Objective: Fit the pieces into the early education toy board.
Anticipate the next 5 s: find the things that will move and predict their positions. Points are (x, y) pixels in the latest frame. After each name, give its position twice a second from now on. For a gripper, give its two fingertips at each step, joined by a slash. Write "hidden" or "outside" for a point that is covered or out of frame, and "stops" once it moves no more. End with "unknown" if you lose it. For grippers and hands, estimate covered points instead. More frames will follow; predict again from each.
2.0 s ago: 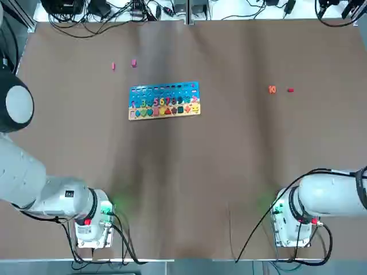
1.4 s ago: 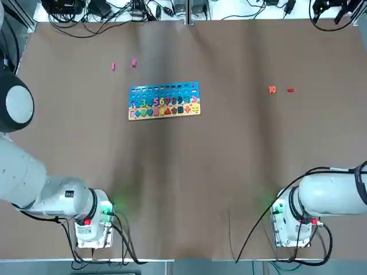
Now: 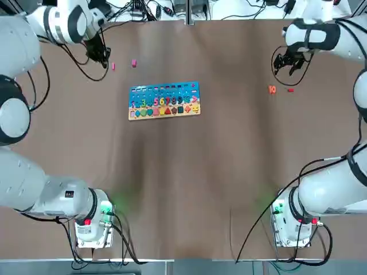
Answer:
blue number and shape puzzle board: (164, 101) (164, 101) (164, 101) (164, 101) (164, 101) (164, 101) (167, 100) (174, 99) (180, 98) (187, 98) (193, 97)
left gripper: (105, 68)/(108, 62) (117, 82)/(120, 76) (120, 98)/(123, 92) (123, 104)/(126, 99) (126, 107)/(128, 101) (127, 107)/(129, 101) (132, 105)/(134, 100) (138, 103)/(140, 99) (145, 103)/(147, 98) (151, 102)/(153, 98) (157, 101)/(159, 97)
right gripper: (275, 74)/(290, 75) (271, 80)/(285, 80) (269, 85)/(281, 86) (269, 86)/(280, 87) (268, 88)/(279, 89) (268, 90)/(279, 90) (269, 90)/(278, 90) (270, 89)/(278, 90) (269, 89)/(277, 89) (268, 88)/(276, 88) (265, 84)/(273, 84)

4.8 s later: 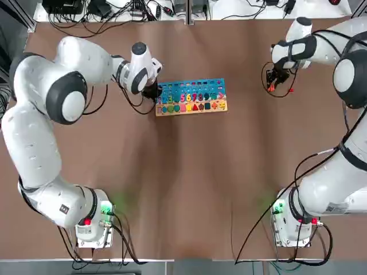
blue number and shape puzzle board: (191, 97) (195, 96) (200, 94) (205, 94) (209, 93) (210, 93) (212, 93) (213, 94) stops
orange number 10 piece: (271, 88) (265, 78) (259, 68) (251, 70) (246, 77) (242, 83) (242, 84) (242, 84) (243, 85) (242, 87) (241, 90)
left gripper: (155, 102)/(157, 97) (160, 100)/(162, 96) (164, 99)/(166, 94) (170, 98)/(172, 93) (174, 96)/(175, 92) (175, 96)/(177, 92) (175, 97)/(178, 93) (175, 97)/(179, 93) (175, 97)/(179, 93) (151, 72)/(160, 70) (127, 53)/(140, 51)
right gripper: (268, 88)/(275, 88) (262, 77)/(269, 78) (256, 67)/(263, 68) (248, 69)/(255, 71) (242, 76)/(250, 77) (239, 82)/(246, 83) (238, 83)/(246, 85) (239, 84)/(246, 85) (239, 84)/(246, 85) (238, 86)/(245, 88) (237, 89)/(244, 90)

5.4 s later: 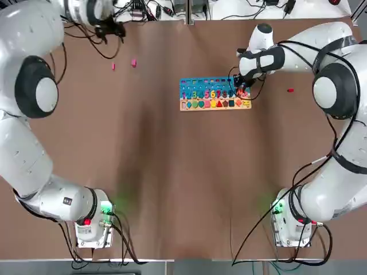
left gripper: (106, 44)/(123, 42) (106, 52)/(120, 50) (105, 61)/(118, 59) (106, 66)/(117, 64) (108, 69)/(116, 66) (109, 69)/(116, 66) (110, 70)/(116, 68) (111, 70)/(116, 69) stops

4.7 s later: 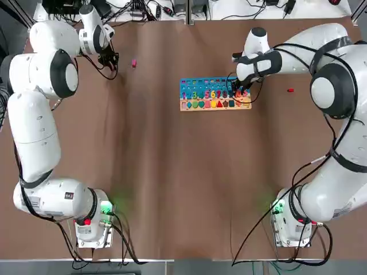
left gripper: (112, 70)/(115, 69) (112, 68)/(115, 66) (114, 60)/(116, 59) (134, 65)/(136, 64) (154, 71)/(157, 70) (169, 79)/(172, 78) (178, 93)/(181, 92) (182, 99)/(184, 98) (183, 97)/(185, 96) stops
right gripper: (234, 94)/(242, 94) (234, 93)/(243, 93) (237, 82)/(246, 82) (254, 77)/(264, 78) (270, 73)/(283, 74) (282, 72)/(295, 74) (287, 78)/(299, 79) (289, 82)/(301, 83) (290, 85)/(301, 85) (289, 87)/(300, 87) (288, 88)/(299, 88)

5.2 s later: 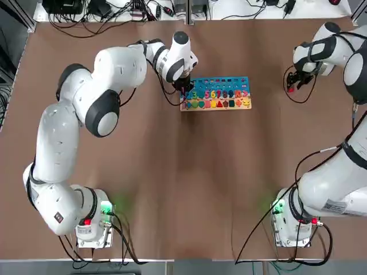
small red bar piece: (291, 90) (291, 90) (291, 90) (291, 89) (290, 83) (290, 77) (278, 73) (265, 73) (252, 77) (248, 82) (246, 83)
right gripper: (288, 89)/(298, 89) (287, 91)/(296, 91) (287, 91)/(295, 91) (287, 90)/(295, 90) (287, 84)/(294, 85) (287, 78)/(294, 79) (275, 74)/(282, 75) (262, 73)/(268, 74) (249, 78)/(256, 78) (245, 83)/(252, 84) (244, 84)/(250, 84)

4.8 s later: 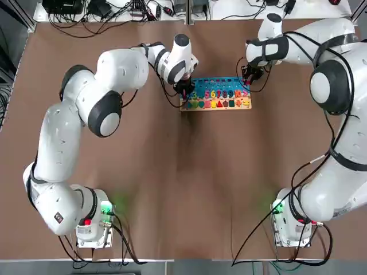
right gripper: (244, 83)/(251, 84) (243, 85)/(249, 85) (243, 85)/(249, 86) (242, 85)/(248, 86) (241, 85)/(248, 86) (240, 85)/(248, 86) (240, 84)/(249, 85) (243, 73)/(253, 75) (269, 52)/(285, 54) (296, 41)/(316, 40) (307, 38)/(328, 36)

